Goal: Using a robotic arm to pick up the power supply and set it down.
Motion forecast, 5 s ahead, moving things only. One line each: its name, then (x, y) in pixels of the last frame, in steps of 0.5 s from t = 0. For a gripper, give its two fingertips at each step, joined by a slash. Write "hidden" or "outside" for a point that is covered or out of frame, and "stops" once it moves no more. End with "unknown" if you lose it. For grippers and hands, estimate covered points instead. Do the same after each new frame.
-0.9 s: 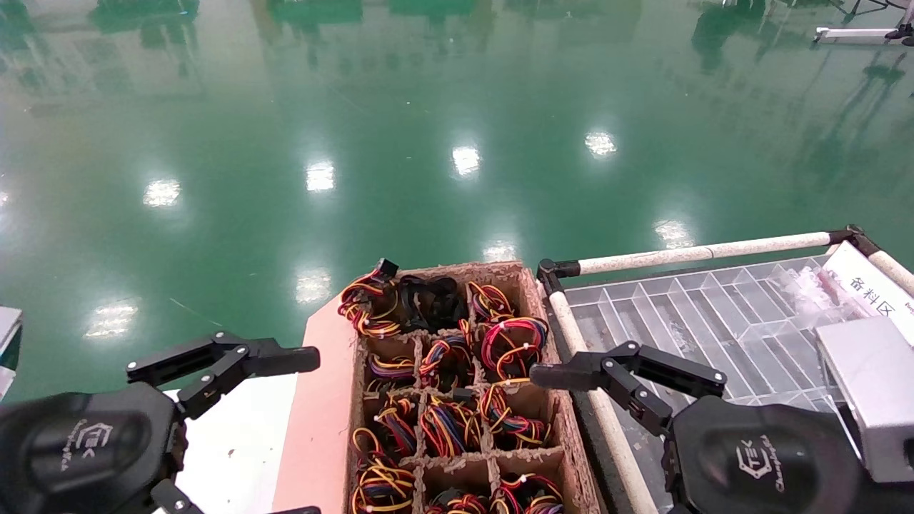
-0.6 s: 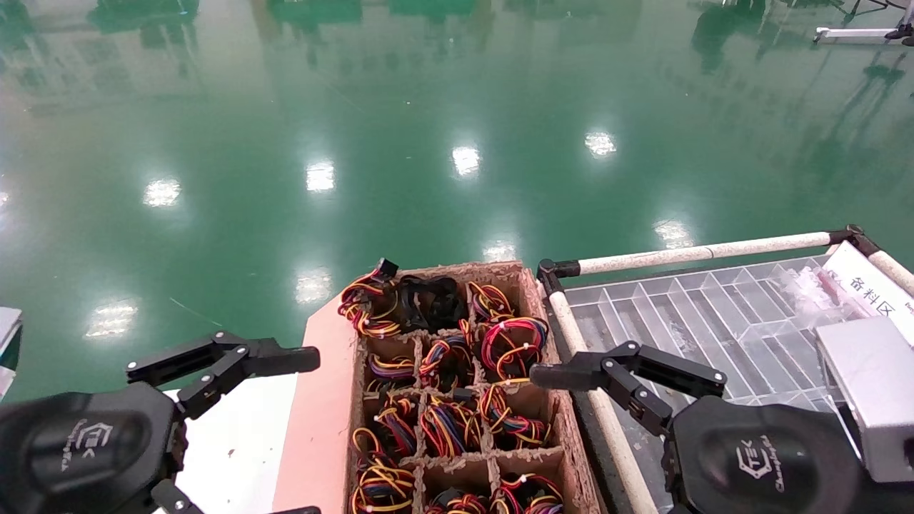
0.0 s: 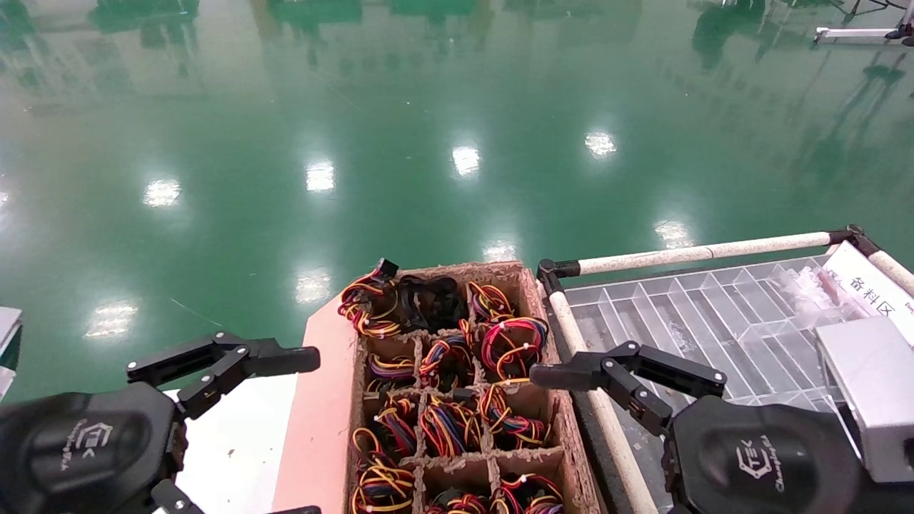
gray power supply with colored cables: (530, 505) (530, 505) (530, 505) (530, 505) (530, 505) (530, 505) (531, 509) (532, 511) (528, 479) (554, 323) (604, 239)
robot's left gripper: (312, 510)/(318, 354) (319, 499)/(323, 359) (336, 466)/(336, 379) (344, 432)/(344, 404) (345, 421)/(345, 414) (345, 421)/(345, 414) (345, 421)/(345, 414) (345, 422)/(345, 413) (343, 437)/(343, 400) (332, 474)/(334, 373) (317, 502)/(322, 357)
robot's right gripper: outside/(540, 400) outside/(540, 400) outside/(541, 400) outside/(575, 417) outside/(570, 458) outside/(543, 463) outside/(542, 487) outside/(546, 506) (535, 439)/(537, 432) (553, 257)/(555, 250) (615, 155)/(617, 149)

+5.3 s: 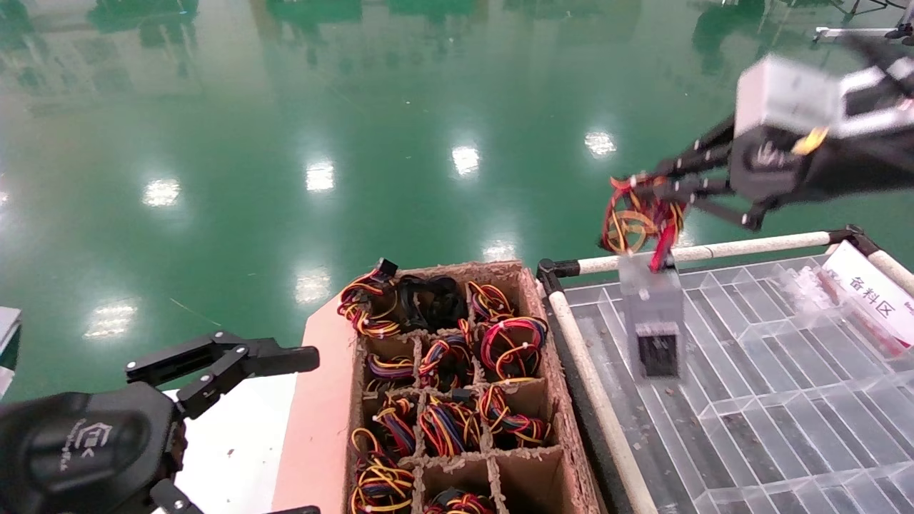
gray power supply with colored cables: (648, 280) (635, 269) (621, 258) (607, 252) (592, 261) (583, 271) (595, 283) (595, 285) (598, 288) stops
robot's right gripper: (635, 191)/(636, 185) (627, 231)/(627, 226) (616, 215)/(616, 211) (602, 204)/(603, 200) (574, 211)/(574, 207) (583, 225)/(582, 221) (600, 228)/(600, 224) (603, 234)/(603, 230) (606, 240)/(607, 234) (608, 247)/(611, 227) (612, 236)/(623, 192)

